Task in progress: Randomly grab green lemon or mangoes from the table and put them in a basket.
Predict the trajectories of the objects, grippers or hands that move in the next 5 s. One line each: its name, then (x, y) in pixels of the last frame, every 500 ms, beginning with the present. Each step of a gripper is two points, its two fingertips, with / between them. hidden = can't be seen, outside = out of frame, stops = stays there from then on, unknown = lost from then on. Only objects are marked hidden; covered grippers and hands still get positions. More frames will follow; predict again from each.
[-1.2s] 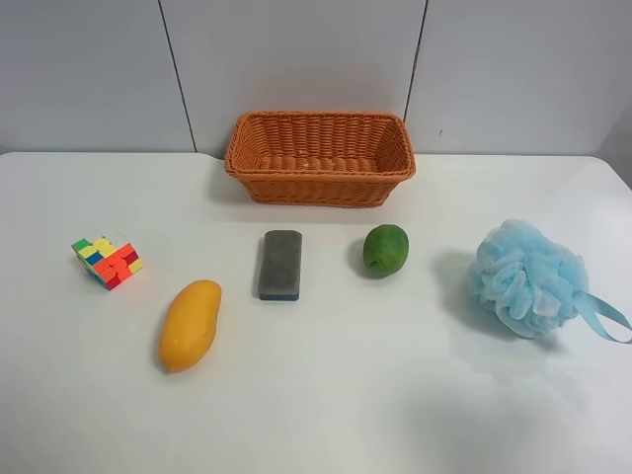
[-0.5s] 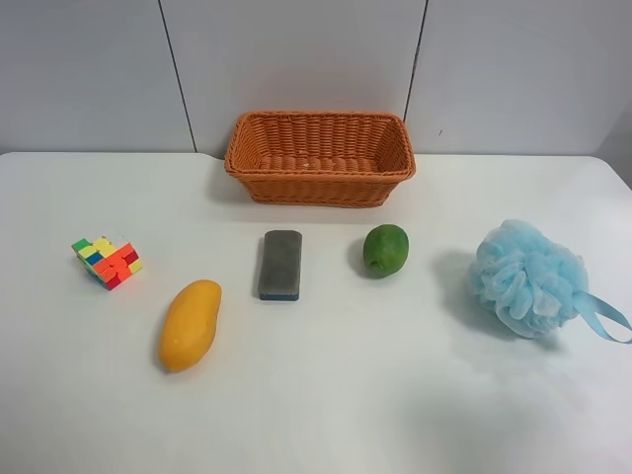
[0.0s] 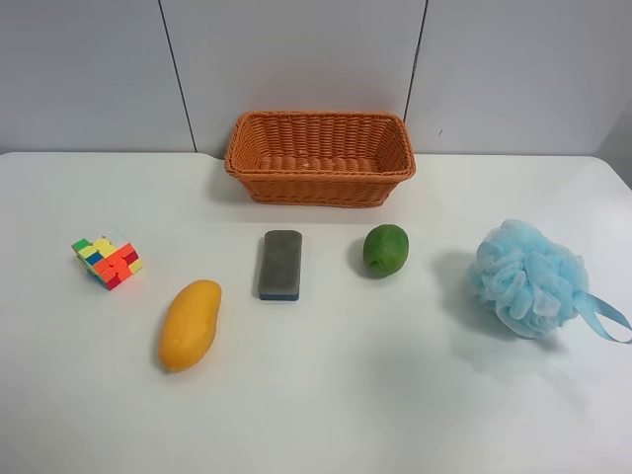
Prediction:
green lemon: (386, 250) (386, 250) (386, 250) (386, 250) (386, 250) (386, 250) (384, 252) (385, 248) (402, 220) (410, 152) (382, 122)
black robot gripper: outside outside outside (395, 242)/(461, 217) (364, 266)/(423, 237) (355, 277)/(413, 248) (359, 279)/(408, 255) (364, 274)/(407, 252) (376, 247)/(424, 225) (380, 179)/(434, 161) (354, 143)/(406, 130)

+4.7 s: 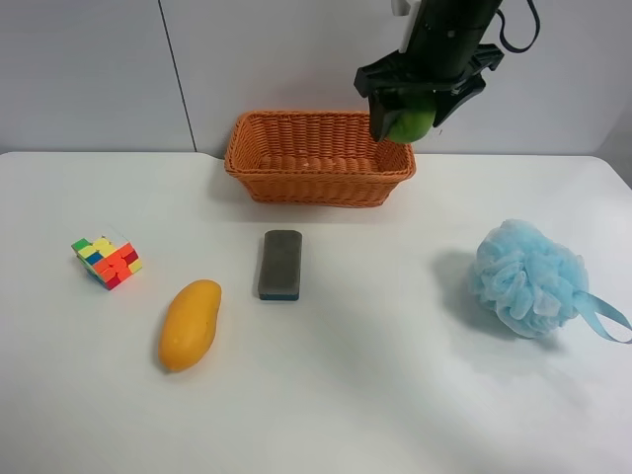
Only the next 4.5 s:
green lemon: (409, 116) (360, 127) (347, 142) (349, 150) stops
black robot gripper: (377, 141)/(434, 127) (335, 144)/(383, 132) (323, 158)/(368, 145) (317, 162)/(369, 147) (319, 160)/(378, 144) (360, 144)/(432, 121) (412, 125)/(501, 93) outside outside outside

